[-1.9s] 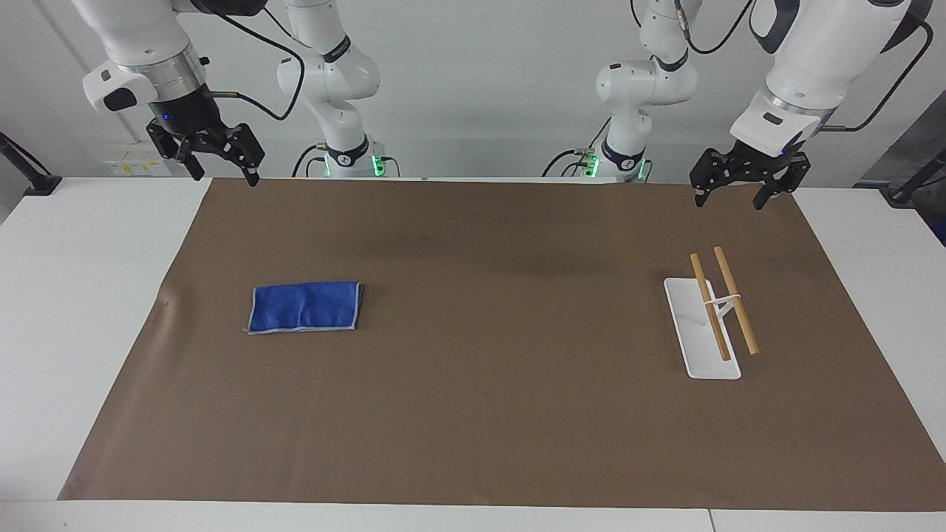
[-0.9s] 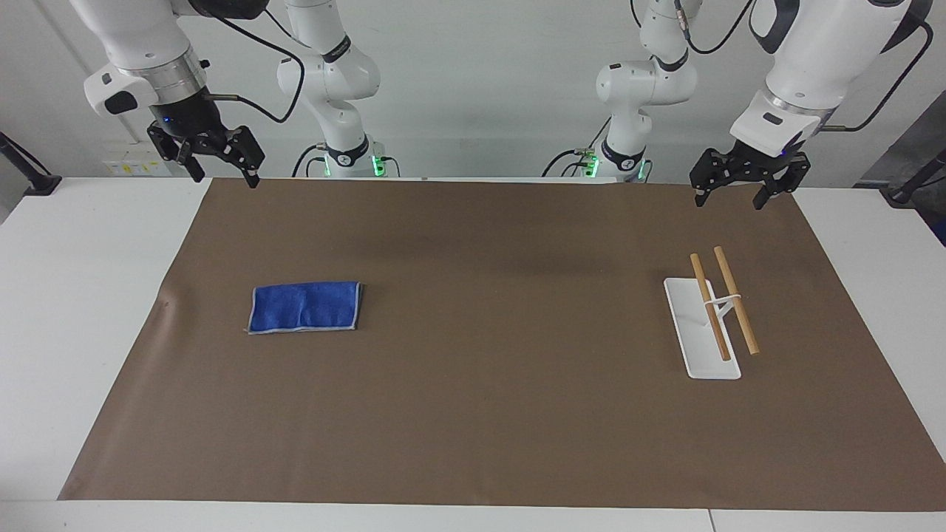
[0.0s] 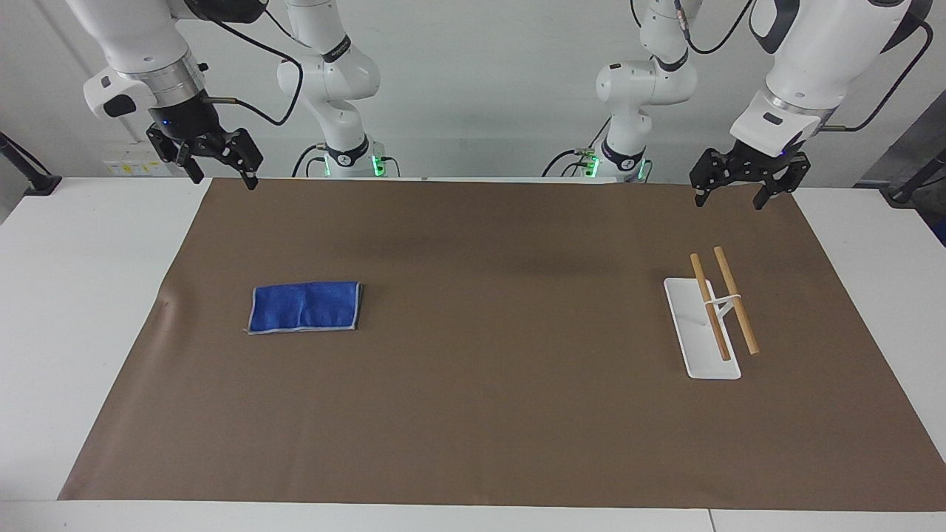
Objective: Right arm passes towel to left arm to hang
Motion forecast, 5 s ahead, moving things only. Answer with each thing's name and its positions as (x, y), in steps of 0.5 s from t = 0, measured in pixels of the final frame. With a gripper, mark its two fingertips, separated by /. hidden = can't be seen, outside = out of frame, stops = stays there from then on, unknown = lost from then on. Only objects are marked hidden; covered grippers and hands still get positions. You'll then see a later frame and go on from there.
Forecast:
blue towel: (305, 307) (305, 307) (305, 307) (305, 307) (305, 307) (305, 307) (305, 307) (305, 308) (305, 310) (323, 309) (362, 297)
robot's right gripper: (201, 179)/(251, 185) (202, 180)/(252, 186) (209, 201)/(258, 206) (246, 275)/(292, 278) (266, 313)/(309, 312) (277, 310)/(318, 308) (281, 307)/(321, 305) (284, 307)/(316, 305) (299, 309)/(302, 309) (313, 305)/(316, 305) (345, 286)/(347, 286)

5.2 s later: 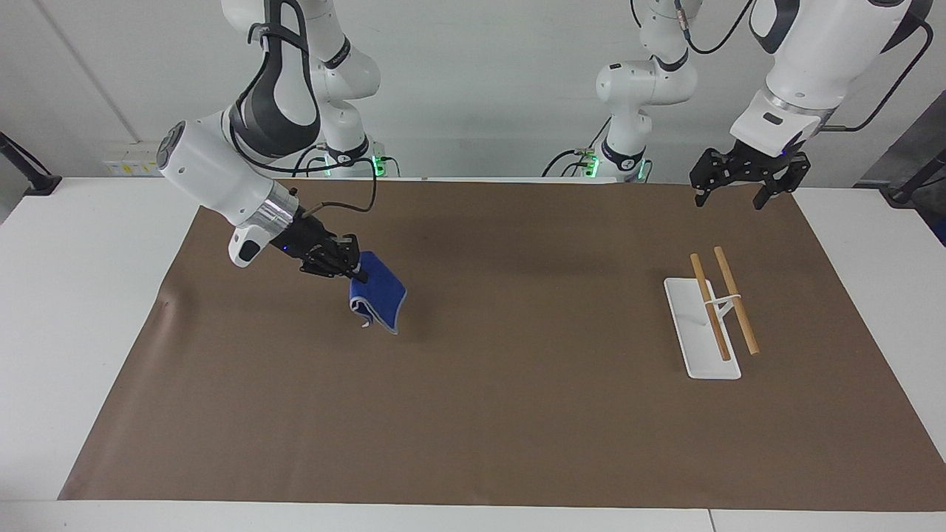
blue towel: (378, 291) (422, 269) (460, 244) (476, 232) (492, 231) stops
robot's left gripper: (702, 203)/(756, 205) (702, 203)/(756, 205) (678, 198)/(732, 202) (637, 210)/(688, 215) (575, 221)/(609, 218) (533, 219)/(549, 210) (524, 222)/(528, 215) (517, 237)/(519, 230) (510, 238)/(512, 230) (507, 237)/(507, 233) (519, 241)/(519, 241)
robot's right gripper: (362, 280)/(364, 279) (399, 260)/(400, 259) (440, 232)/(440, 230) (460, 216)/(460, 215) (473, 218)/(473, 217) stops

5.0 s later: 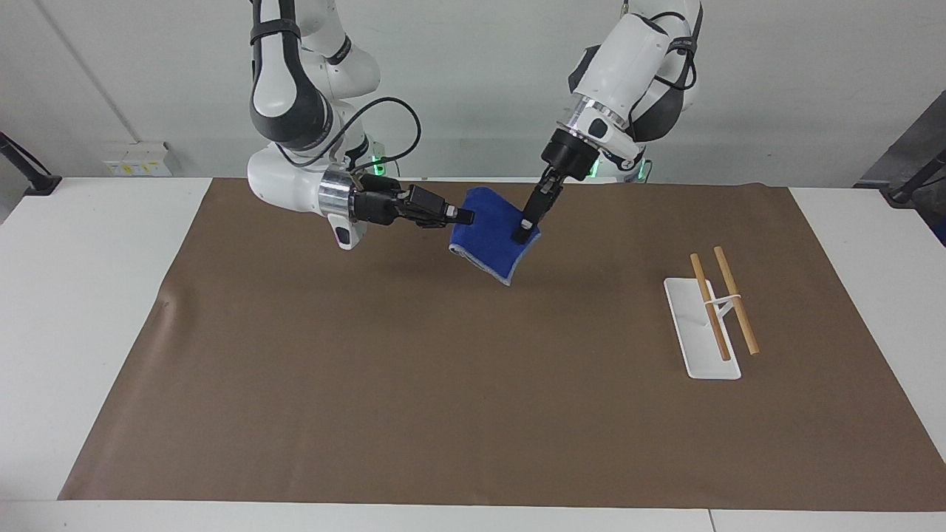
blue towel: (494, 235) (549, 272) (610, 294) (652, 304) (684, 306) (710, 307) (724, 306) (734, 304) stops
robot's left gripper: (519, 241)/(519, 241) (567, 261)/(567, 261) (628, 285)/(628, 285) (673, 295)/(673, 294) (725, 297)/(725, 297) (738, 298)/(737, 297) (755, 297)/(754, 297) (785, 294)/(784, 294) (785, 292)/(784, 292) (797, 290)/(793, 289) (822, 288)/(792, 283)
robot's right gripper: (473, 219)/(472, 218) (452, 239)/(459, 226) (381, 269)/(417, 255) (310, 279)/(356, 273) (236, 234)/(288, 234) (198, 185)/(250, 190) (203, 179)/(254, 184) (205, 189)/(257, 195) (221, 194)/(273, 199) stops

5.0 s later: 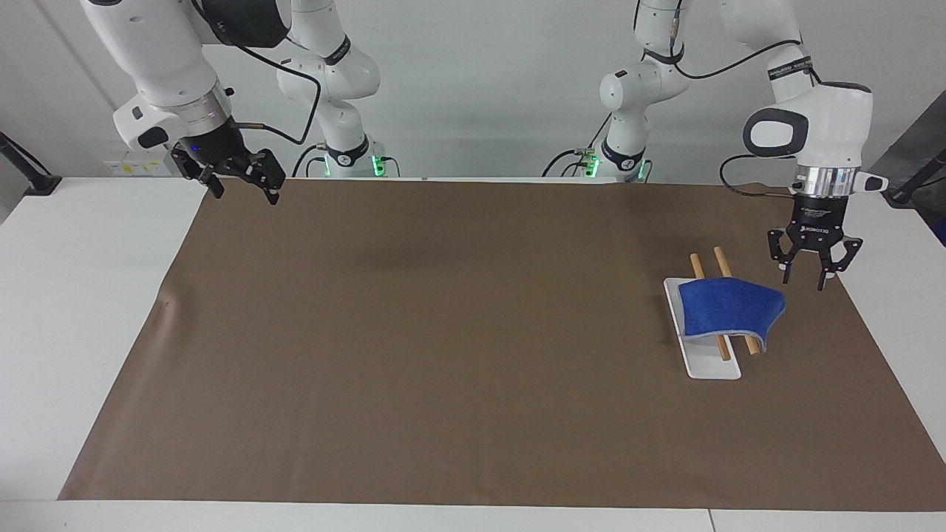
robot's left gripper: (823, 288)/(791, 282) (835, 287)/(779, 276) (770, 297)/(725, 279) (724, 296)/(700, 277) (693, 285)/(701, 270) (683, 261)/(719, 256) (691, 221)/(744, 222) (694, 205)/(750, 212) (697, 196)/(753, 203) stops

